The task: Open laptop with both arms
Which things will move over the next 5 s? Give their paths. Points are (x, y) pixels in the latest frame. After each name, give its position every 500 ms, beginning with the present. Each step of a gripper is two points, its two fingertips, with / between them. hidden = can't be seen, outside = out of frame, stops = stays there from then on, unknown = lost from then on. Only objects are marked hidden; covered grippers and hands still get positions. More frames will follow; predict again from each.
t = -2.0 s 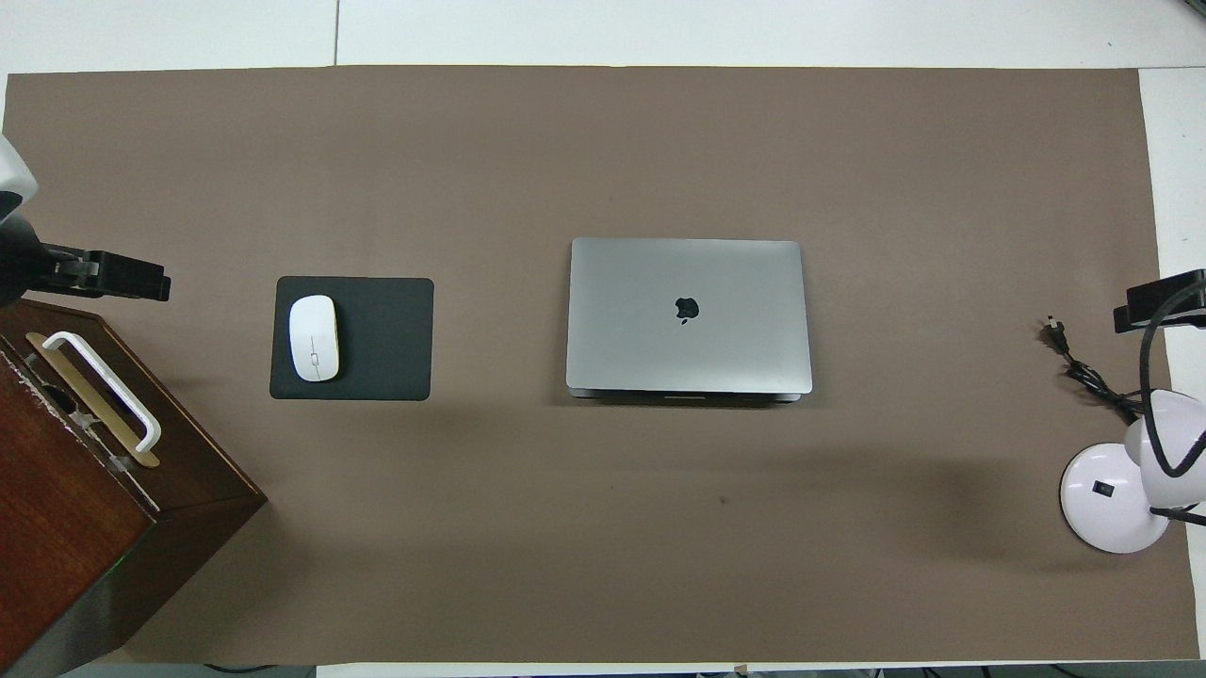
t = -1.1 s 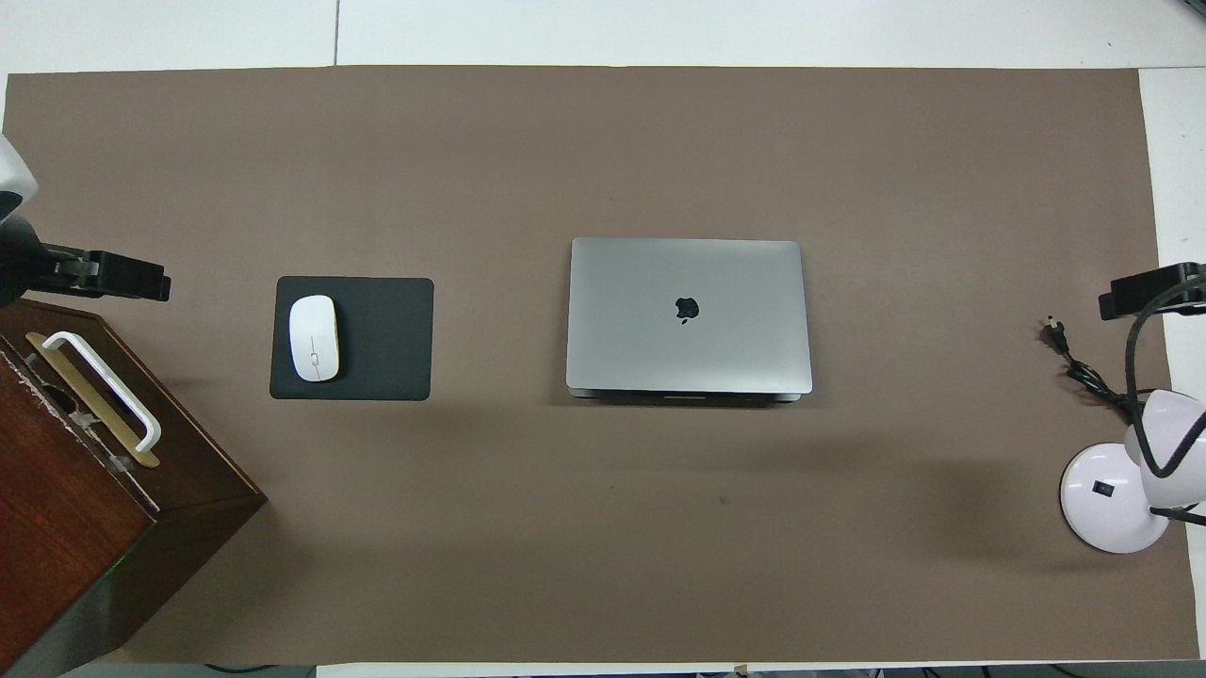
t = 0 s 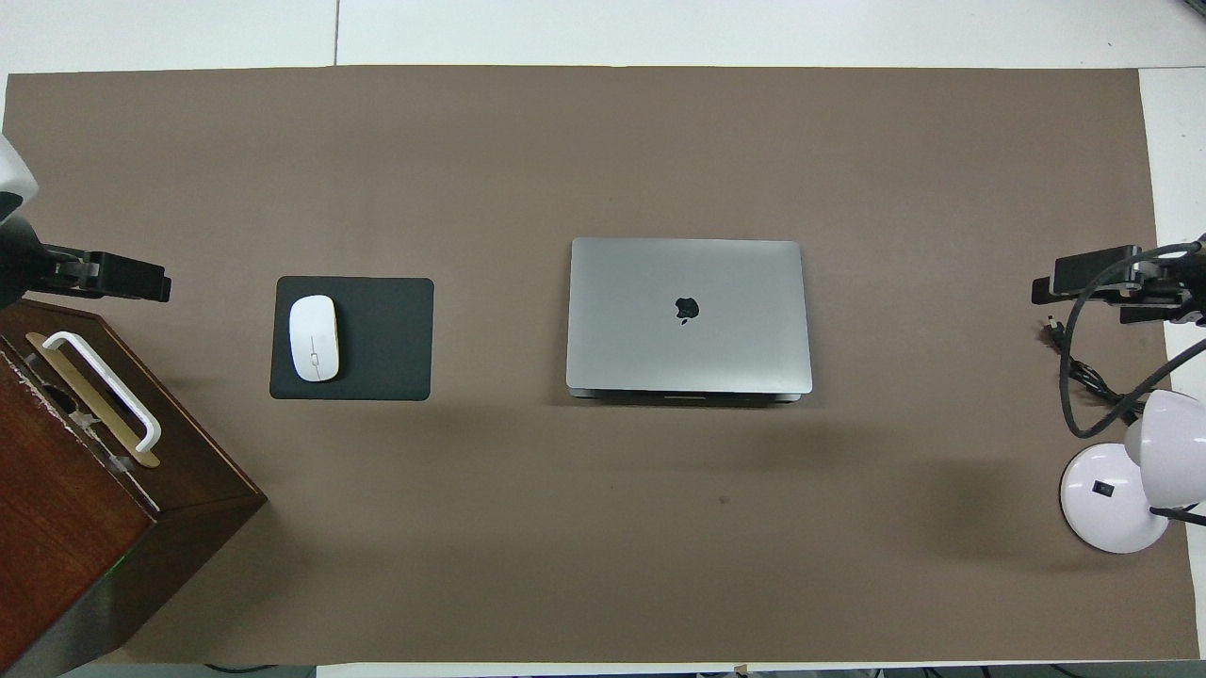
robot's left gripper: (158, 287)/(58, 280) (157, 285)/(67, 278) (309, 240)/(220, 195) (305, 266)/(217, 222) (235, 258)/(220, 253) (295, 295)/(294, 294) (396, 373)/(396, 372) (487, 398)/(486, 398) (517, 401)/(516, 401) (549, 408)/(548, 408) (570, 397)/(570, 397)
robot's right gripper: (1120, 310)/(1037, 291) (1056, 338)/(993, 298) (933, 362)/(891, 302) (812, 405)/(785, 339) (792, 419)/(768, 357) (790, 424)/(771, 363) (788, 423)/(770, 363) (774, 426)/(757, 368) (772, 434)/(755, 378) (770, 435)/(753, 381) (761, 426)/(744, 371)

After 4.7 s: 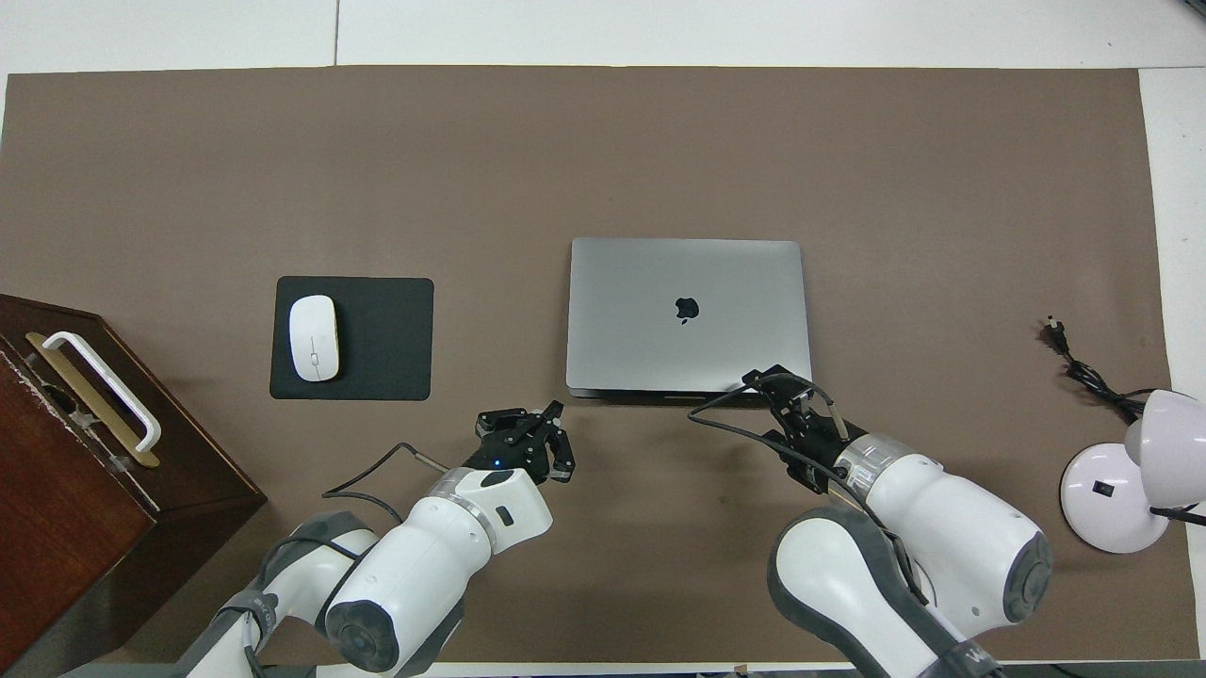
robot's left gripper: (560, 404)/(559, 403) (575, 393)/(575, 393) (581, 383)/(580, 383) stops
robot's right gripper: (765, 431)/(747, 377) (758, 421)/(741, 367) (754, 405)/(737, 350) (754, 395)/(736, 340) (758, 384)/(740, 329) (757, 382)/(739, 327) (757, 382)/(739, 327) (753, 376)/(736, 320) (739, 356)/(724, 299) (716, 325)/(700, 266) (697, 281)/(683, 219)

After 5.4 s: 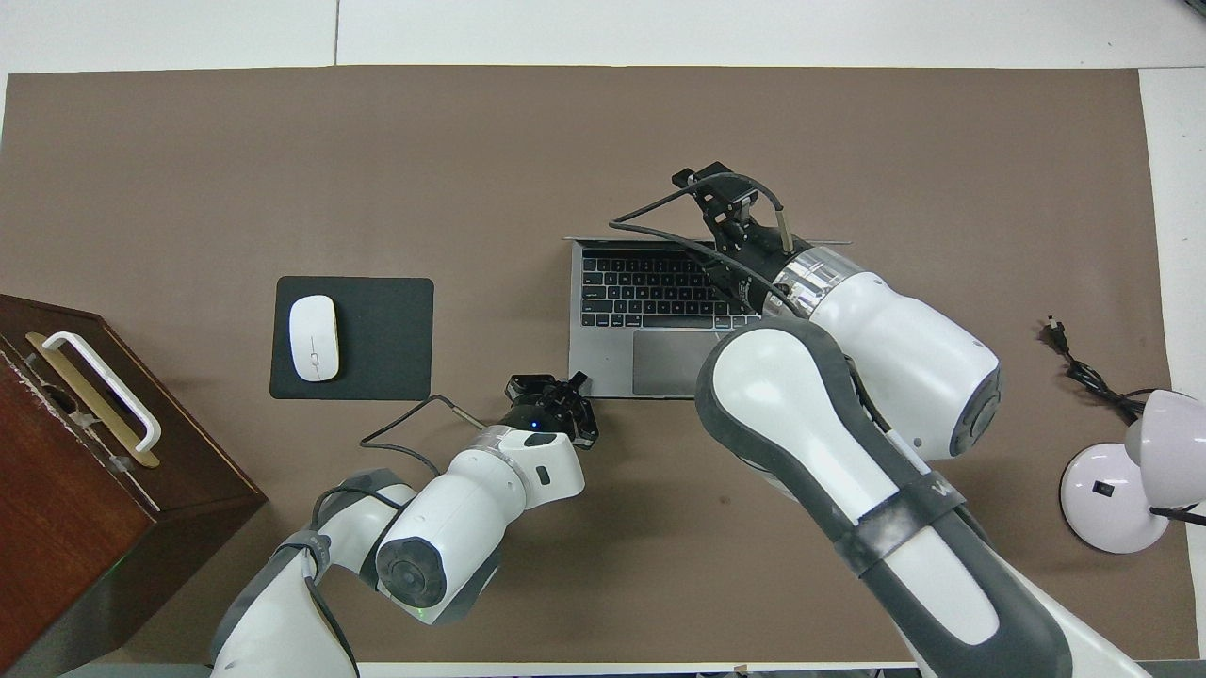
silver laptop: (690, 316) (692, 298) stops
robot's left gripper: (582, 375)/(582, 374) (582, 375)/(582, 374) (582, 375)/(582, 374) (582, 375)/(582, 374) (580, 373)/(580, 372) (557, 349)/(557, 348) (485, 346)/(485, 345) (356, 334)/(355, 334) (251, 330)/(182, 316) (177, 316)/(77, 306) (160, 293)/(57, 282)
robot's right gripper: (692, 243)/(680, 177) (700, 204)/(692, 134) (703, 180)/(698, 107) (679, 185)/(675, 110) (620, 210)/(613, 134) (691, 138)/(654, 70) (804, 118)/(746, 75) (953, 168)/(877, 154) (1126, 264)/(1020, 267) outside/(1107, 272) outside/(1096, 274)

